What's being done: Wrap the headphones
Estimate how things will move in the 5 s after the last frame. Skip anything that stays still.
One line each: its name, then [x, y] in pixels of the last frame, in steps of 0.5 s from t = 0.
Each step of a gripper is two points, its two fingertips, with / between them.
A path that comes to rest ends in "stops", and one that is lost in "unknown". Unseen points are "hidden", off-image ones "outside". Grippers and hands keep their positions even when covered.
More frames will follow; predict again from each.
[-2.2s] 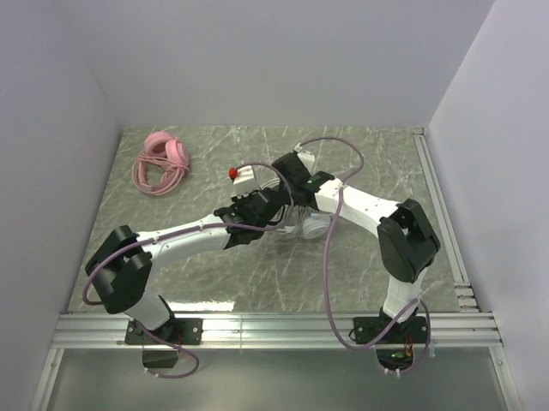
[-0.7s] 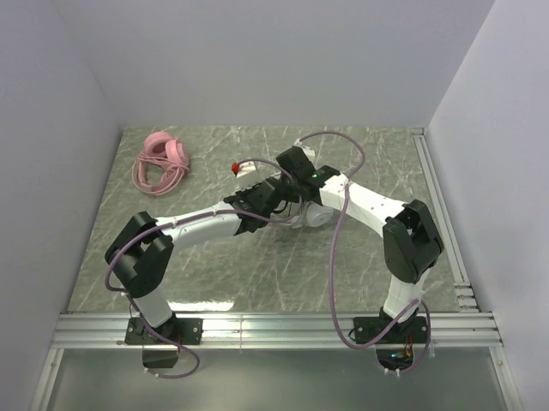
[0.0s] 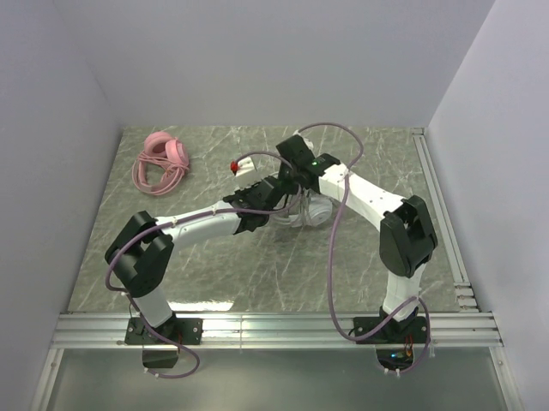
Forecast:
white headphones with cable: [299, 200] [302, 197] [296, 193] [296, 192] [297, 190] [299, 193] [301, 197] [302, 200] [298, 196] [294, 190] [293, 189]
left gripper: [274, 205]/[271, 197] [277, 203]/[274, 194] [271, 196]/[269, 189] [268, 194]/[267, 186] [266, 191]/[265, 183] [267, 192]/[266, 184] [268, 195]/[268, 186] [269, 196]/[269, 188] [264, 193]/[265, 184] [258, 189]/[261, 180] [257, 189]/[259, 180]
right gripper: [282, 182]/[287, 182] [281, 166]/[285, 168] [320, 162]/[323, 165] [338, 174]/[341, 177] [336, 182]/[339, 186] [334, 181]/[337, 185] [333, 178]/[336, 181] [333, 174]/[336, 177] [338, 173]/[341, 177] [336, 187]/[339, 191] [336, 193]/[339, 197]

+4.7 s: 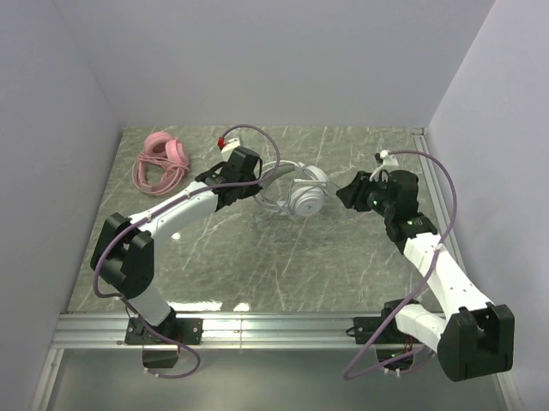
white headphones with cable: [293, 187] [294, 190] [296, 192] [297, 194] [298, 197] [299, 199] [298, 199] [297, 196] [297, 197] [294, 195] [291, 194]
left gripper: [256, 187]/[259, 179] [257, 190]/[259, 181] [258, 192]/[261, 184] [259, 194]/[262, 186] [260, 196]/[263, 188] [260, 198]/[265, 191] [259, 197]/[264, 190] [258, 195]/[263, 189] [259, 197]/[264, 190] [258, 195]/[262, 188] [256, 193]/[260, 186]
right gripper: [335, 192]/[338, 195] [337, 193]/[339, 197] [336, 187]/[339, 190] [334, 179]/[337, 182] [332, 177]/[334, 181] [329, 175]/[332, 179] [326, 174]/[329, 178] [322, 174]/[326, 178] [321, 174]/[324, 178] [316, 174]/[320, 178] [312, 174]/[316, 178]

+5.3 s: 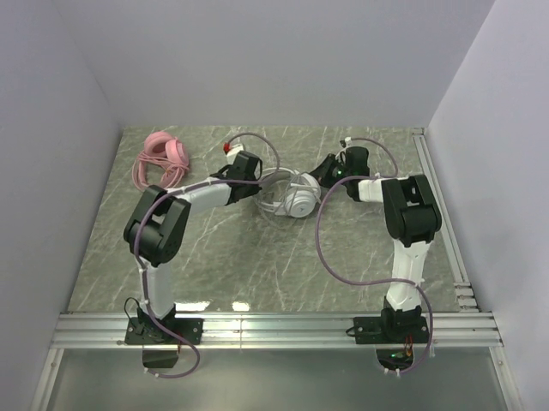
white headphones with cable: [289, 193] [293, 191] [298, 186] [296, 176] [283, 157] [268, 146] stops
left gripper: [256, 192]/[259, 185] [264, 190]/[268, 183] [272, 186]/[276, 179] [270, 178]/[275, 171] [255, 162]/[261, 156] [240, 154]/[247, 149] [236, 150]/[243, 145] [231, 146]/[240, 141] [224, 159]/[234, 149] [214, 202]/[221, 182] [205, 232]/[211, 204]
right gripper: [309, 174]/[313, 178] [313, 172]/[319, 177] [321, 164]/[331, 173] [332, 161]/[344, 172] [343, 165]/[355, 177] [340, 168]/[353, 180] [338, 169]/[352, 180] [337, 169]/[350, 180] [341, 176]/[353, 190] [358, 193]/[364, 218] [368, 205]/[371, 235]

